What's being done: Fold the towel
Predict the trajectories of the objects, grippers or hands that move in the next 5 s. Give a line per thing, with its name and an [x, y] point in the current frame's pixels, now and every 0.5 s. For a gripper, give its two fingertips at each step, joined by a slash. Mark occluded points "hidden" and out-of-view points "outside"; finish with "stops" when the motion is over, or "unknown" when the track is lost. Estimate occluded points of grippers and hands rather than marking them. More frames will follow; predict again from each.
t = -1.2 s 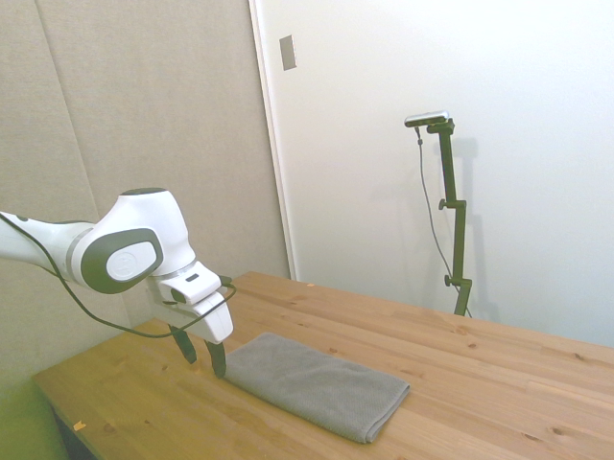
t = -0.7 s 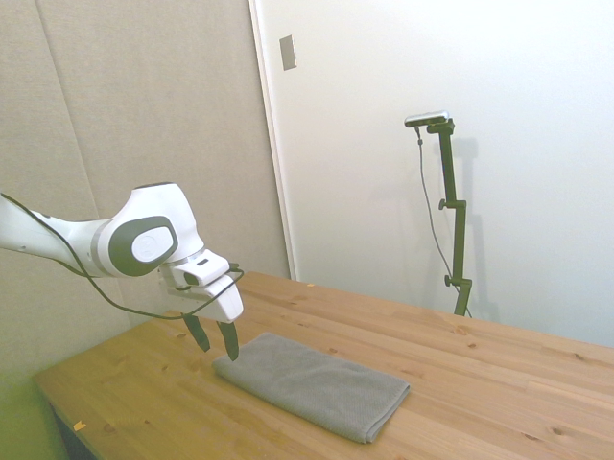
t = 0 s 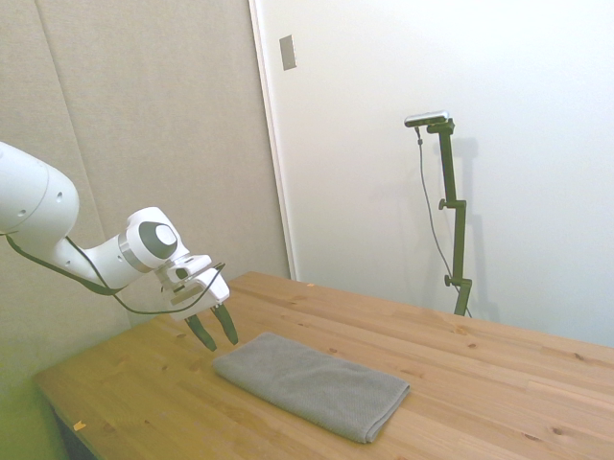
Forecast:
gray towel: [313, 385] [313, 385] [313, 385] [313, 385] [313, 385] [313, 384] [313, 384] [313, 383] [314, 378] [319, 370] [327, 367]
gripper: [233, 342]/[213, 347] [230, 338]/[215, 351] [226, 340]/[211, 353] [241, 344]/[226, 357] [257, 347]/[243, 359] [264, 346]/[250, 357] [262, 346]/[249, 355] [258, 348]/[250, 353] [260, 331]/[259, 331] [281, 308]/[281, 308] [302, 304]/[302, 304]

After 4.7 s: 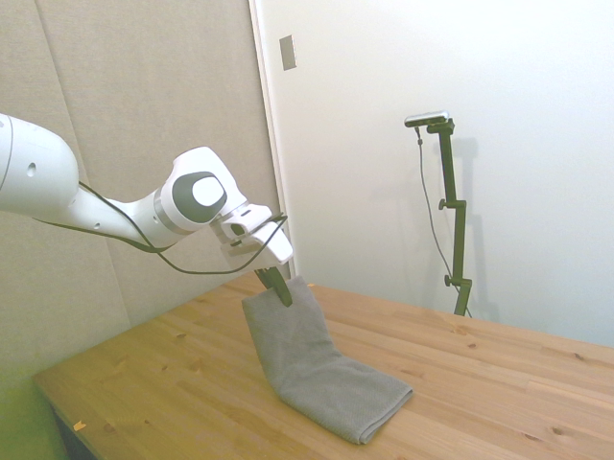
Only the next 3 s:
gray towel: [322, 368] [330, 367] [346, 377] [362, 387] [374, 393] [378, 398] [381, 408]
gripper: [289, 302]/[289, 302] [315, 310]/[315, 310] [339, 315]/[339, 315] [355, 331]/[355, 331] [380, 362]/[380, 362] [381, 351]/[381, 350] [368, 349]/[352, 340]

